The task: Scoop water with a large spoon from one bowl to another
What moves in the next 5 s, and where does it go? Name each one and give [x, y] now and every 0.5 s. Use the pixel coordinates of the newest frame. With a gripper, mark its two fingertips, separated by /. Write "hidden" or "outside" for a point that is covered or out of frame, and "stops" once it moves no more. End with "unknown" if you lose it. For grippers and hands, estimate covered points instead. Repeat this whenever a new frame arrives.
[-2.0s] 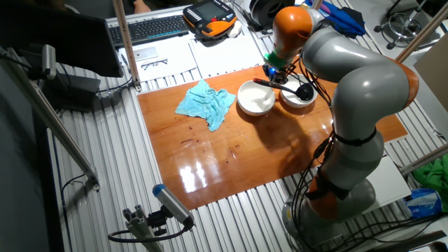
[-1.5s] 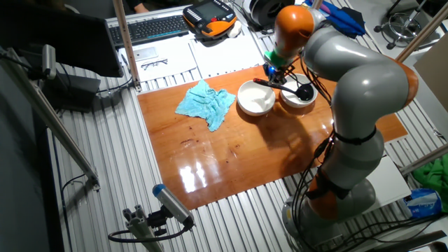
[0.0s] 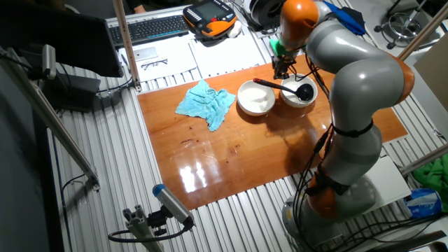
gripper: [274, 79]/[274, 79] [275, 78]/[275, 78] [277, 79]/[277, 79] [277, 79]/[277, 79] [277, 78]/[278, 81] [276, 76]/[278, 84] [275, 74]/[278, 87] [275, 75]/[278, 88] [275, 77]/[277, 90] [275, 79]/[278, 92] [275, 81]/[277, 94]

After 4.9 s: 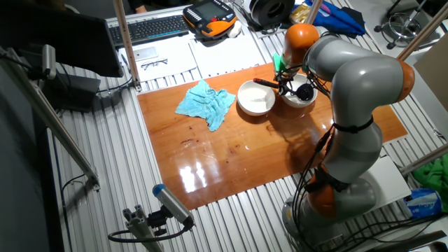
gripper: [275, 81]/[277, 93] [274, 84]/[276, 93] [274, 85]/[275, 93] [273, 85]/[275, 94] [273, 85]/[275, 94] [272, 88]/[274, 94] [272, 89]/[274, 94] [273, 90]/[274, 94] stops

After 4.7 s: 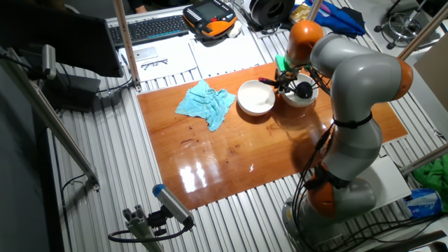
gripper: [275, 89]/[276, 93] [276, 88]/[278, 91] [278, 87]/[279, 91] [279, 86]/[280, 90] [280, 87]/[282, 90] [283, 86]/[285, 90] stops

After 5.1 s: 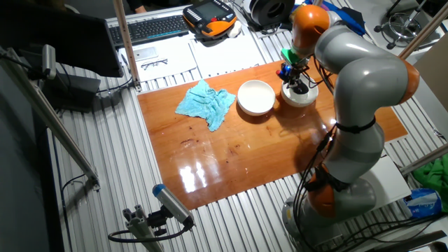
black ladle with red-tipped handle: [294, 83] [293, 83] [292, 85] [291, 85] [291, 84] [292, 82] [292, 80] [292, 79] [291, 78] [291, 77] [289, 74]
gripper: [284, 84]/[286, 87] [284, 86]/[286, 89] [283, 88]/[285, 90] [282, 87]/[284, 90] [283, 85]/[285, 89] [283, 83]/[285, 86] [282, 81]/[284, 84] [283, 81]/[285, 84] [283, 80]/[285, 84] [282, 79]/[284, 82] [279, 76]/[282, 79]

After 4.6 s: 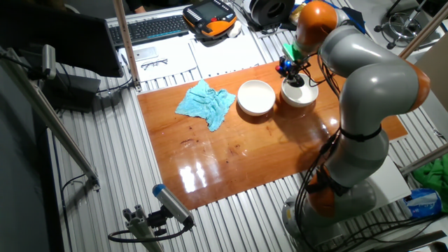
black ladle with red-tipped handle: [290, 77] [288, 74] [286, 71] [282, 70] [275, 70] [270, 72] [266, 75] [262, 79] [260, 81] [257, 85] [256, 88]
gripper: [282, 78]/[284, 82] [279, 75]/[281, 78] [276, 72]/[278, 76] [272, 71]/[274, 75] [266, 72]/[269, 75] [261, 74]/[263, 77] [258, 76]/[260, 80] [253, 80]/[255, 84] [251, 82]/[253, 86] [249, 86]/[251, 90] [248, 90]/[250, 94]

